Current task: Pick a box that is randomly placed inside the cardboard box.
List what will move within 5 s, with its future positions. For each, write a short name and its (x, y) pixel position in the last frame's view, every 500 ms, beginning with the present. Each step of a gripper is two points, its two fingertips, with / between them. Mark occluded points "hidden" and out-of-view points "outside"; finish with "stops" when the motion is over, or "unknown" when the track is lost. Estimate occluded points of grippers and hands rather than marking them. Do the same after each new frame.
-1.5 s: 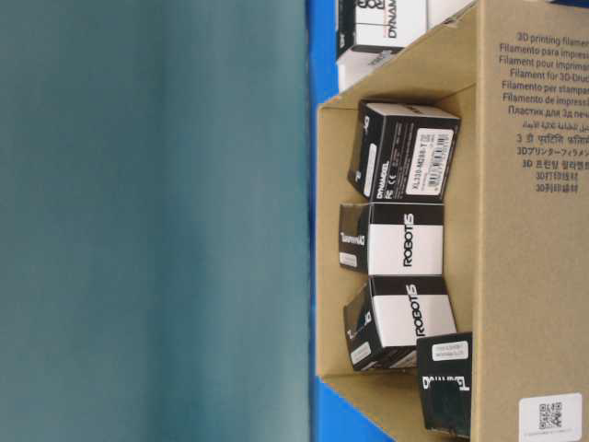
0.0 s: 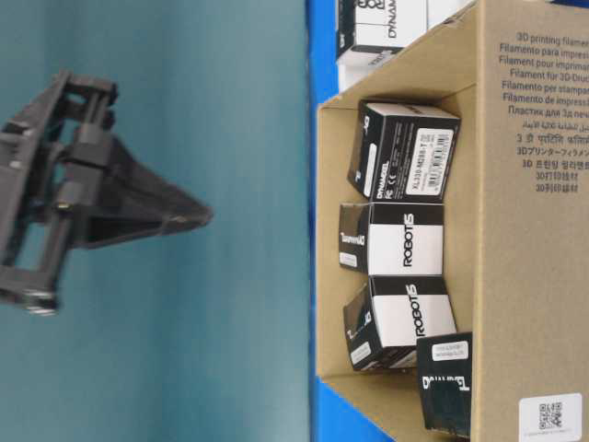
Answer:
black and white ROBOTIS box: (392, 239) (392, 239) (392, 239) (392, 239) (392, 239) (392, 239) (393, 241) (394, 243) (384, 255) (283, 260) (99, 256)
black and white ROBOTIS box: (399, 322) (399, 322) (399, 322) (399, 322) (399, 322) (399, 322) (399, 323) (399, 325) (401, 344) (401, 352) (401, 352)
black robot gripper: (212, 212)/(209, 219) (254, 204)/(243, 259) (293, 197)/(277, 291) (320, 191)/(307, 288) (346, 194)/(334, 290) (357, 192)/(346, 284) (370, 196)/(357, 285) (383, 200)/(367, 286) (379, 214)/(363, 292) (271, 217)/(271, 299) (93, 220)/(93, 316)

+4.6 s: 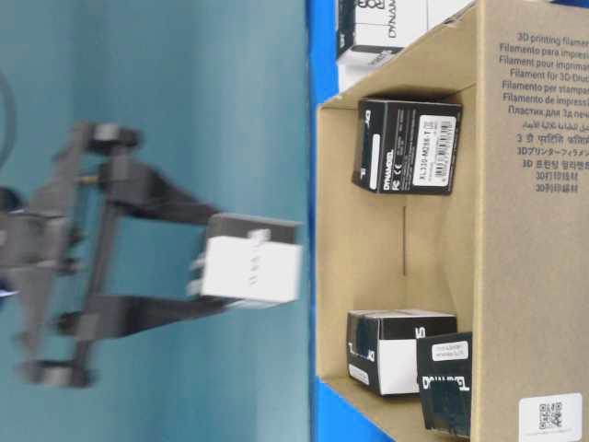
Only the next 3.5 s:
black and white ROBOTIS box: (248, 261) (72, 232) (12, 139) (13, 78) hidden hidden hidden (388, 6)
black robot gripper: (233, 216)/(238, 301) (93, 220)/(93, 316) outside outside outside outside outside outside

